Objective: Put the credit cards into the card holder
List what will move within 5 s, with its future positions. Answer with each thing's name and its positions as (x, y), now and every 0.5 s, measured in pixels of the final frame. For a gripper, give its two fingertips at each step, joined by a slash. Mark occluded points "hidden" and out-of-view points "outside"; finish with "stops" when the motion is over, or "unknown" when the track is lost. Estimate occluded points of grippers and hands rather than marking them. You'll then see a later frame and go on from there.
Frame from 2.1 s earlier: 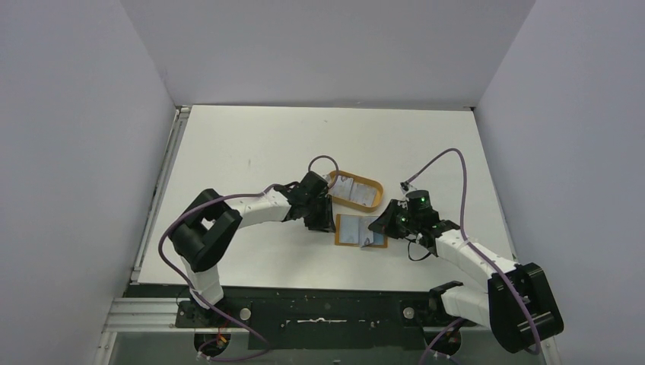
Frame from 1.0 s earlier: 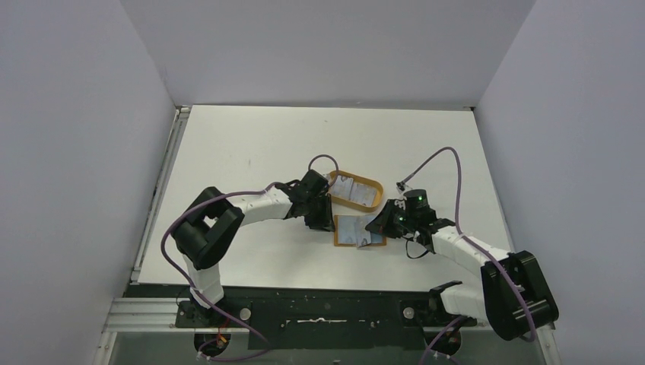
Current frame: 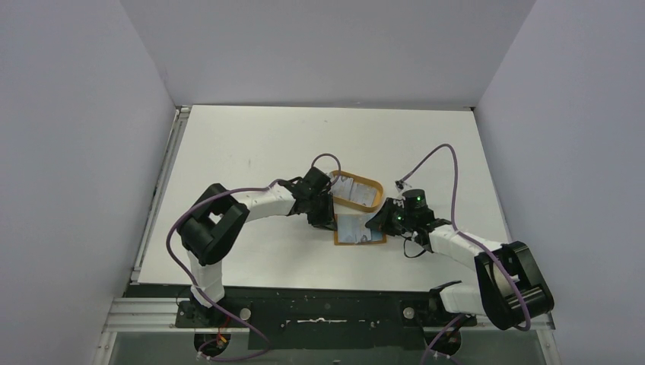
silver credit card: (364, 229) (363, 228) (363, 228) (366, 228) (363, 228) (360, 228) (358, 229) (355, 230) (351, 230) stops
robot's right gripper: (367, 225)/(368, 225) (367, 225)/(369, 225) (365, 225)/(366, 225) (371, 225)/(372, 226) (368, 222)/(369, 223) (366, 224)/(367, 224) (365, 227)/(366, 228) (361, 227)/(363, 227) (355, 226)/(357, 227) (354, 228)/(361, 230) (361, 230)/(366, 232)

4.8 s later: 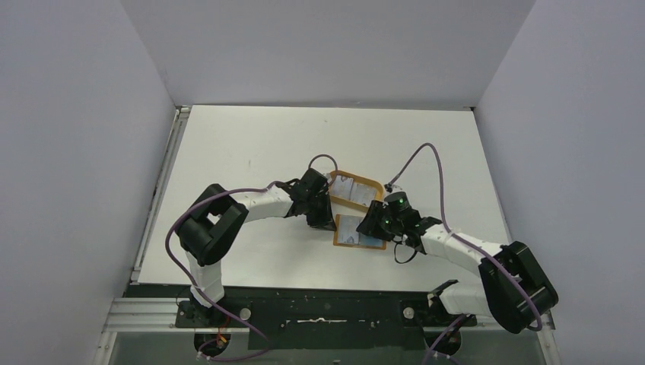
robot's left gripper: (334, 229)/(335, 228) (334, 229)/(335, 228) (334, 229)/(336, 229) (327, 230)/(329, 230) (306, 222)/(329, 217) (271, 222)/(297, 217) (268, 226)/(293, 220) stops
robot's right gripper: (358, 229)/(367, 232) (361, 232)/(363, 232) (357, 231)/(358, 231) (356, 227)/(362, 228) (357, 189)/(376, 194) (343, 182)/(358, 187) (342, 184)/(355, 189) (346, 185)/(353, 188) (352, 187)/(356, 189) (355, 187)/(358, 189) (357, 183)/(359, 184)

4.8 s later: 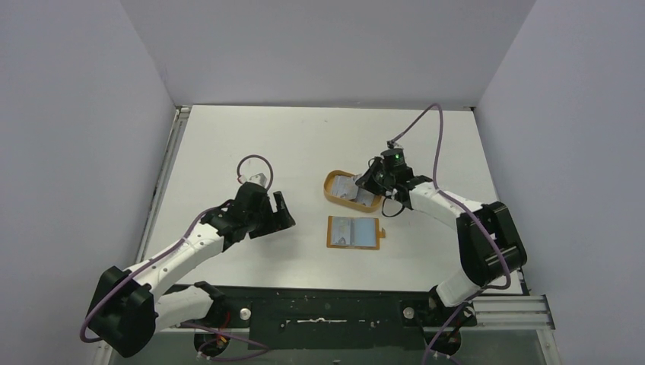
silver credit card: (356, 190) (355, 187) (360, 180) (379, 215) (380, 236) (378, 243) (379, 244) (382, 245) stops
robot's left gripper: (271, 229)/(293, 222) (270, 227)/(292, 220) (267, 215)/(294, 207) (293, 218)/(316, 215) (343, 220)/(359, 221) (345, 226)/(359, 228) (341, 227)/(356, 229) (350, 222)/(365, 226) (347, 223)/(361, 229) stops
robot's right gripper: (357, 183)/(359, 184) (361, 180)/(362, 182) (367, 175)/(367, 176) (382, 210)/(383, 210) (382, 240)/(384, 241) (381, 236)/(382, 237) (379, 239)/(380, 240) (388, 238)/(390, 239) (391, 239)/(392, 240) (388, 240)/(389, 240) (385, 237)/(387, 237)

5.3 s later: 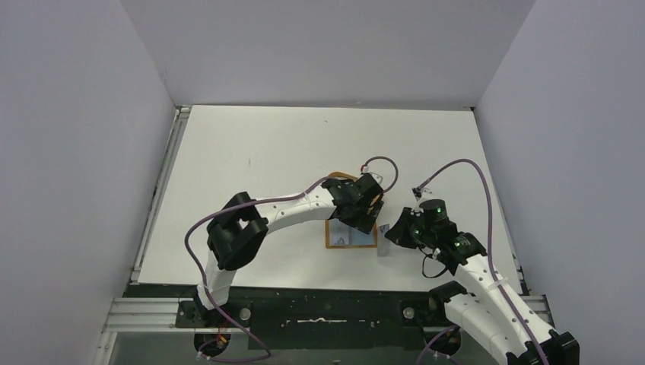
silver credit card: (384, 240) (385, 240) (383, 240) (377, 240) (378, 231) (375, 227) (371, 229) (370, 229) (375, 233) stops
robot's left gripper: (343, 217)/(365, 228) (335, 219)/(359, 232) (339, 221)/(354, 229) (339, 221)/(352, 228) (340, 222)/(350, 227) stops
robot's right gripper: (387, 235)/(388, 235) (388, 235)/(390, 235) (387, 236)/(389, 236) (378, 237)/(380, 237) (380, 226)/(382, 226) (376, 220)/(377, 221) (372, 225)/(373, 225) (374, 223)/(375, 223) (376, 227)/(378, 227) stops

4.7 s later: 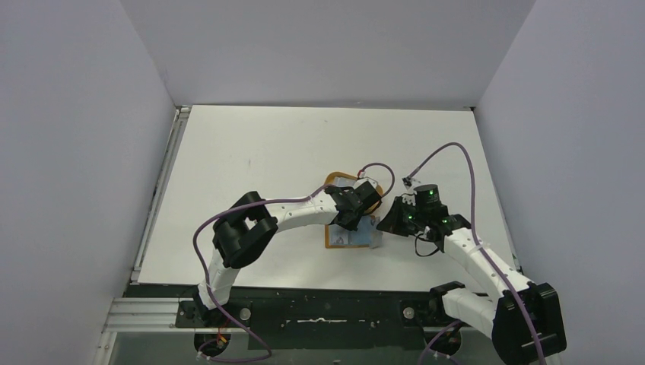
silver credit card: (376, 232) (377, 237) (378, 235) (377, 236) (364, 240) (363, 238) (355, 235) (347, 235) (348, 231) (358, 224) (352, 228)
robot's left gripper: (344, 223)/(347, 224) (345, 223)/(347, 224) (345, 223)/(347, 224) (345, 223)/(347, 224) (344, 223)/(348, 225) (333, 220)/(350, 228) (318, 219)/(340, 225) (310, 221)/(333, 222) (313, 225)/(330, 225) (319, 226)/(327, 225) (318, 226)/(328, 226)
robot's right gripper: (378, 227)/(379, 227) (378, 231)/(379, 231) (380, 228)/(382, 228) (378, 230)/(379, 230) (366, 233)/(367, 233) (363, 231)/(364, 231) (356, 228)/(358, 228) (349, 232)/(350, 232) (347, 229)/(349, 229) (360, 217)/(361, 217) (353, 222)/(354, 222)

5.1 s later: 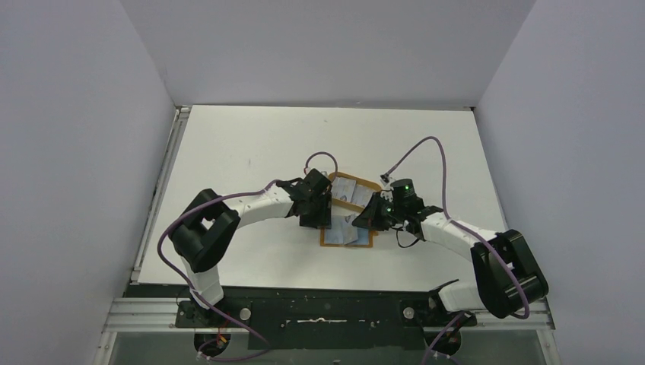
silver credit card: (351, 229) (352, 231) (351, 232) (349, 232) (348, 232) (346, 231) (344, 229) (341, 229) (337, 230) (336, 232) (337, 235)
robot's left gripper: (317, 226)/(329, 226) (311, 228)/(325, 228) (305, 232)/(318, 231) (307, 231)/(317, 231) (311, 230)/(320, 230) stops
robot's right gripper: (353, 223)/(354, 224) (354, 226)/(355, 226) (354, 227)/(355, 227) (351, 226)/(352, 227) (352, 227)/(353, 227) (350, 226)/(351, 226) (349, 224)/(350, 224) (345, 224)/(347, 224) (340, 226)/(341, 227) (336, 229)/(344, 230) (331, 232)/(343, 233)

